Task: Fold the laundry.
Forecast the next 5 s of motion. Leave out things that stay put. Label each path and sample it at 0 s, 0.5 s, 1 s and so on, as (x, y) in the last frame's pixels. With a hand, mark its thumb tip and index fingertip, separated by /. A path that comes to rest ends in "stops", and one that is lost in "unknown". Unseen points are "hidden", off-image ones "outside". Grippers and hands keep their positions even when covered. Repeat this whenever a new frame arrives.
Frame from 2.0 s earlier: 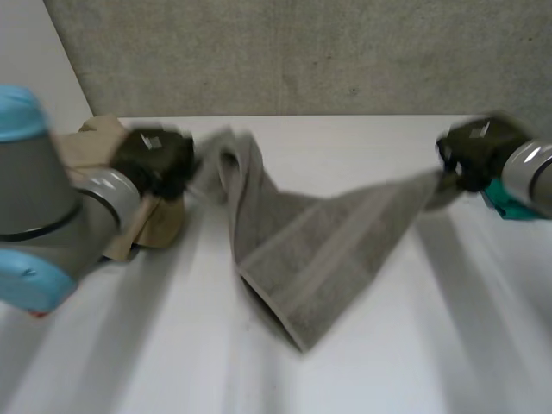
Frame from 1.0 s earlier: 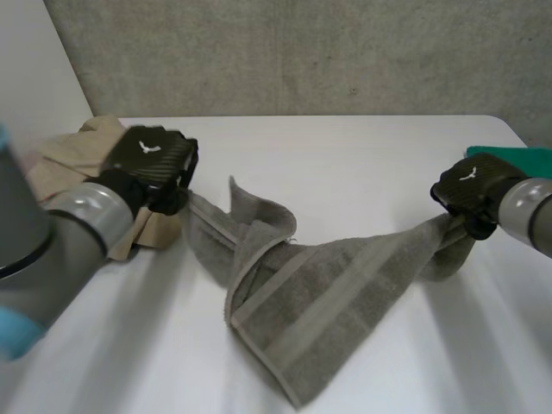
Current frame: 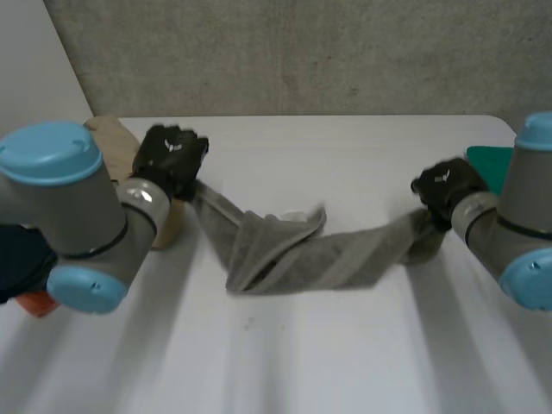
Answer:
gray towel: (310, 252) (310, 306) (302, 265) (289, 241) (289, 237) (291, 229) (293, 222) (293, 222) (293, 197) (324, 189) (331, 108)
left robot hand: (190, 191)/(199, 174) (172, 244)/(186, 226) (190, 205)/(203, 186) (200, 231)/(216, 207) (184, 245)/(198, 215) (182, 231)/(198, 198) (180, 216)/(198, 180) (186, 234)/(208, 196) (181, 164)/(192, 145) (173, 130)/(185, 108) (148, 75)/(156, 50)
right robot hand: (436, 224)/(423, 204) (457, 290)/(434, 268) (438, 222)/(423, 200) (380, 270)/(333, 197) (317, 258)/(298, 229) (367, 216)/(347, 167) (417, 174)/(396, 106) (402, 216)/(385, 175) (427, 147)/(413, 128) (499, 157)/(478, 136) (524, 95)/(510, 68)

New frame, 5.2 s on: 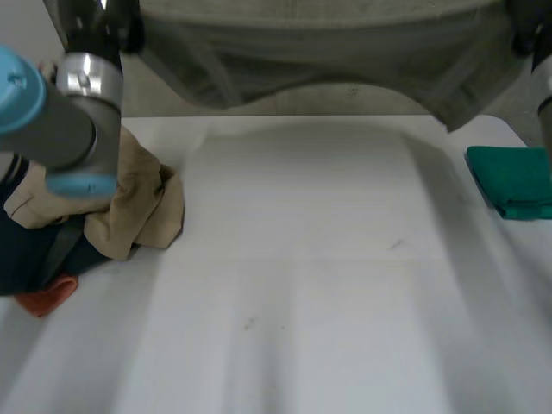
gray towel: (328, 56) (330, 154) (332, 253) (338, 239) (338, 239) (356, 239) (339, 244) (320, 260) (313, 267) (305, 267) (305, 267)
left robot hand: (134, 47)/(138, 22) (150, 140)/(161, 114) (166, 233)/(184, 207) (205, 190)/(223, 132) (191, 227)/(210, 153) (194, 229)/(216, 151) (202, 223)/(226, 141) (226, 224)/(253, 141) (239, 215)/(262, 125) (253, 229)/(273, 141) (274, 250)/(304, 168)
right robot hand: (521, 50)/(513, 22) (508, 141)/(493, 113) (494, 231)/(473, 204) (473, 200)/(450, 141) (491, 285)/(472, 235) (471, 249)/(447, 214) (372, 256)/(338, 207) (387, 260)/(362, 210) (362, 234)/(337, 167) (352, 249)/(324, 167) (353, 278)/(322, 203)

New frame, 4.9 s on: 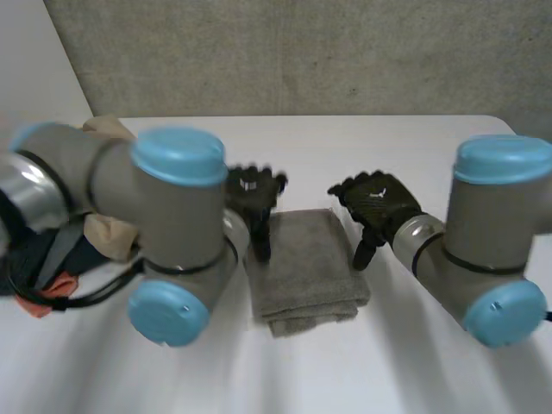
gray towel: (305, 267) (305, 267) (295, 248) (474, 135) (524, 173) (524, 177) (524, 177) (524, 177) (524, 177) (524, 177) hidden
beige shorts: (103, 190) (103, 190) (103, 190) (103, 190) (103, 190) (110, 179) (142, 127) (175, 75) (305, 234) (336, 276) (253, 196)
left robot hand: (263, 259)/(283, 178) (316, 217)/(388, 129) (313, 217)/(388, 131) (325, 167)/(406, 53) (328, 193)/(400, 92) (317, 166)/(384, 64) (246, 110)/(288, 43) (175, 54)/(192, 22) (266, 222)/(290, 161) (238, 263)/(256, 185) (216, 147)/(228, 102)
right robot hand: (359, 267)/(330, 191) (328, 323)/(286, 249) (317, 272)/(296, 228) (483, 93)/(474, 62) outside outside outside (450, 233)/(422, 154) (483, 223)/(463, 139) (489, 229)/(472, 145) (483, 234)/(464, 149)

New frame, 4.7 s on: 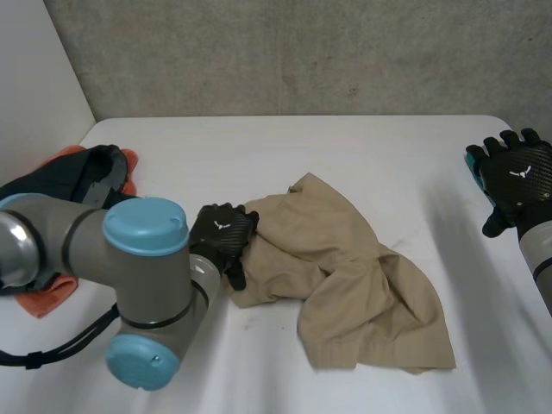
beige shorts: (336, 276) (197, 142) (293, 220) (295, 159) (297, 97) (295, 111) (290, 238) (295, 252) (304, 237) (302, 237) (315, 245)
left robot hand: (239, 287)/(254, 218) (201, 53)/(210, 24) (357, 300)/(411, 236) outside outside outside (155, 354)/(180, 320) (180, 280)/(203, 248) (211, 186)/(230, 158) (234, 180)/(261, 111) (225, 195)/(253, 118)
right robot hand: (487, 232)/(469, 148) (480, 235)/(461, 150) (486, 224)/(467, 138) outside outside outside (422, 340)/(386, 306) (421, 288)/(392, 256) (420, 224)/(400, 193) (416, 233)/(396, 162) (430, 231)/(408, 183)

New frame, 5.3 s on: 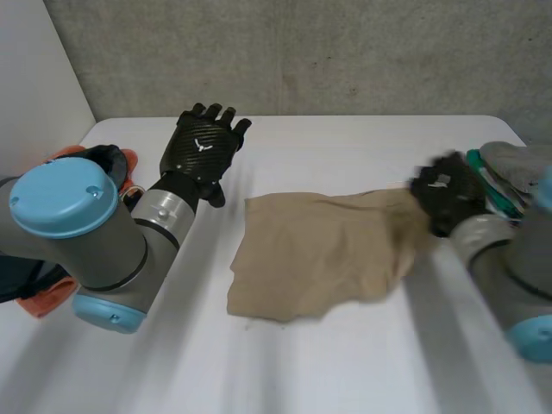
gray towel: (524, 177) (524, 177) (524, 177) (524, 177) (524, 177) (524, 177) (524, 179) (526, 188) (526, 193) stops
beige shorts: (323, 250) (289, 259) (289, 259) (288, 257) (287, 255) (366, 175) (479, 85) (522, 162) (528, 166) (525, 168) (522, 171)
left robot hand: (219, 204)/(248, 122) (205, 170)/(220, 76) (257, 278)/(270, 204) (275, 258)/(312, 183) (294, 238)/(355, 162) (310, 188)/(384, 89) (323, 137)/(398, 12) (323, 168)/(393, 57) (322, 180)/(392, 73) (189, 157)/(225, 62) (100, 141)/(109, 62)
right robot hand: (438, 229)/(416, 195) (285, 254)/(235, 174) (342, 265)/(317, 198) (328, 272)/(301, 208) (313, 279)/(284, 218) (394, 194)/(371, 145) (511, 78)/(495, 43) outside outside outside (447, 186)/(419, 100)

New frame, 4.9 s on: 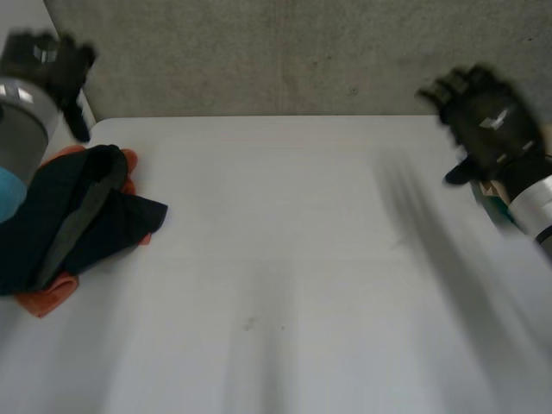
dark navy shorts: (69, 221) (119, 216) (168, 211) (179, 229) (189, 247) (269, 254) (328, 262) (329, 262) (334, 229) (339, 173) (332, 112)
left robot hand: (84, 138)/(91, 53) (168, 153)/(178, 97) (252, 168)/(265, 140) (200, 194)/(216, 166) (148, 221)/(168, 192) (197, 224)/(211, 171) (237, 274)/(248, 210) (240, 345)/(254, 298) (246, 281)/(260, 246) (230, 142)/(242, 113) outside
right robot hand: (448, 179)/(420, 92) (442, 213)/(414, 129) (436, 246)/(409, 166) (383, 242)/(363, 185) (331, 237)/(317, 204) (372, 215)/(356, 165) (429, 243)/(404, 178) (445, 308)/(413, 247) (437, 260)/(408, 207) (461, 145)/(429, 100) outside

